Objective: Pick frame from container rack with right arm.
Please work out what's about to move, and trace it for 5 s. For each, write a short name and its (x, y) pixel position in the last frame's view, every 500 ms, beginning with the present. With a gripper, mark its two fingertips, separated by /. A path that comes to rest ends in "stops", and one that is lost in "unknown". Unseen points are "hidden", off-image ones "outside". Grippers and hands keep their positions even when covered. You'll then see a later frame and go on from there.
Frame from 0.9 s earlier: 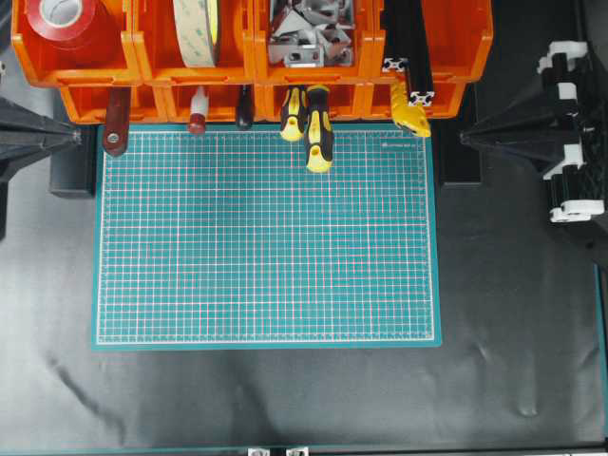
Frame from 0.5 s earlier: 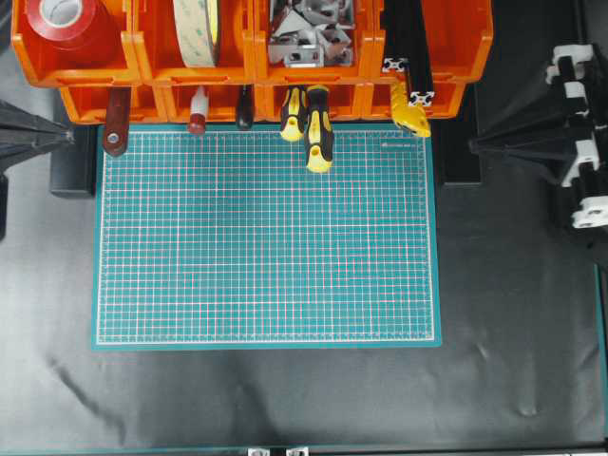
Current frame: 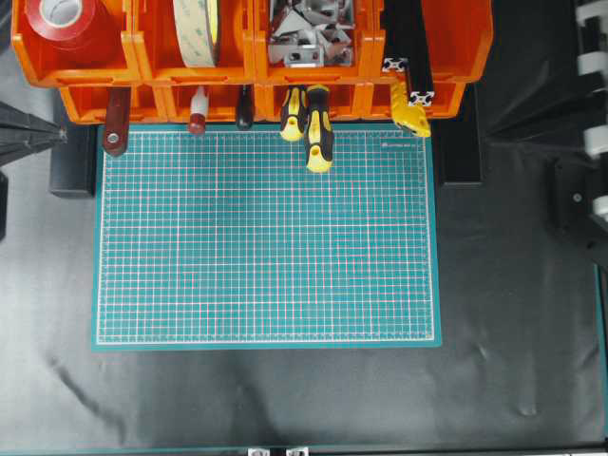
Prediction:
black aluminium frame: (416, 40) (416, 40) (416, 40) (416, 40) (416, 40) (414, 63) (412, 102) (398, 162) (340, 285) (296, 264) (275, 239)
robot's left gripper: (47, 116)/(46, 125) (47, 116)/(46, 125) (47, 117)/(47, 125) (47, 117)/(46, 125) (47, 119)/(47, 127) (47, 119)/(47, 127) (50, 122)/(49, 131) (36, 118)/(35, 127) (26, 114)/(26, 123) (19, 112)/(18, 121) (16, 111)/(15, 119)
robot's right gripper: (490, 142)/(488, 128) (459, 133)/(461, 119) (455, 147)/(468, 101) (412, 157)/(421, 96) (405, 128)/(415, 71) (411, 110)/(415, 86) (448, 114)/(460, 92) (399, 268)/(406, 256) (368, 357)/(360, 348) (315, 305)/(302, 292) (298, 274)/(284, 262)

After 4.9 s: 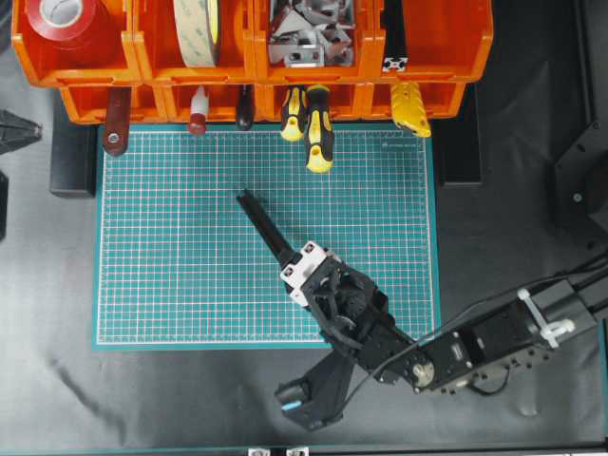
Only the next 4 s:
black aluminium frame: (275, 238) (279, 240) (284, 244) stops
robot's left gripper: (16, 110)/(15, 119) (15, 110)/(14, 119) (16, 111)/(15, 119) (10, 110)/(9, 119) outside outside stops
robot's right gripper: (294, 275)/(280, 262) (301, 288)/(287, 274) (319, 306)/(285, 269) (321, 332)/(306, 273) (340, 313)/(342, 234) (412, 249)/(407, 166) (511, 194)/(500, 112) (521, 180)/(513, 100) (522, 179)/(514, 99)

